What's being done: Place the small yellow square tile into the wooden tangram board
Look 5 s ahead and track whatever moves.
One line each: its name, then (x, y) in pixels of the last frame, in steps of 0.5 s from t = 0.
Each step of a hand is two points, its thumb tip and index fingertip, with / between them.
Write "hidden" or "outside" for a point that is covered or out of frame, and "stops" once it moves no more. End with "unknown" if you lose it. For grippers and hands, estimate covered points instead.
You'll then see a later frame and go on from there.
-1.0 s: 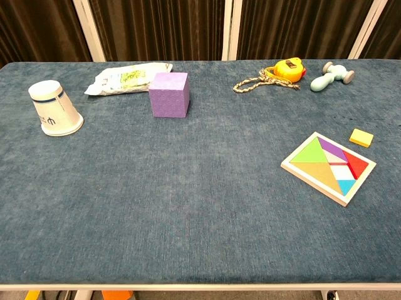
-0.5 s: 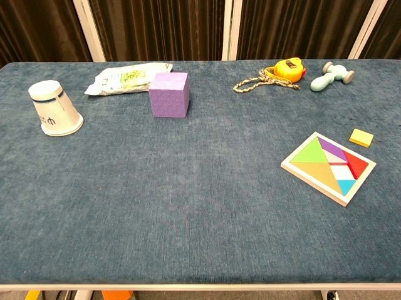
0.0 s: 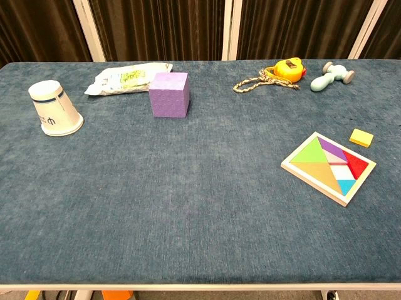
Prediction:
small yellow square tile: (362, 138) (362, 138) (362, 138) (362, 138) (365, 141) (372, 144) (370, 135) (363, 152) (365, 160) (361, 165) (351, 167)
five-fingered robot hand: outside (392, 146)/(356, 103) (380, 150)/(346, 109) (376, 155)/(344, 120) (378, 153)/(355, 133) (383, 150)/(366, 135) (383, 140)/(364, 125) (377, 157)/(355, 143) (379, 166)/(359, 150) (375, 172)/(356, 154) (364, 173)/(348, 155)

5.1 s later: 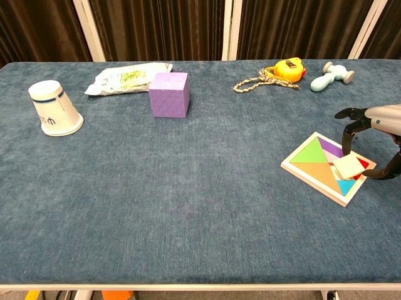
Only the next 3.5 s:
small yellow square tile: (349, 167) (348, 169) (353, 173) (351, 175) (349, 175) (348, 175) (345, 176) (344, 176)
five-fingered robot hand: (362, 173)/(347, 155) (362, 176)/(347, 157) (367, 182)/(350, 161) (372, 179)/(349, 147) (375, 171)/(347, 123) (365, 174)/(337, 121) (358, 173)/(329, 121) (356, 171)/(328, 118)

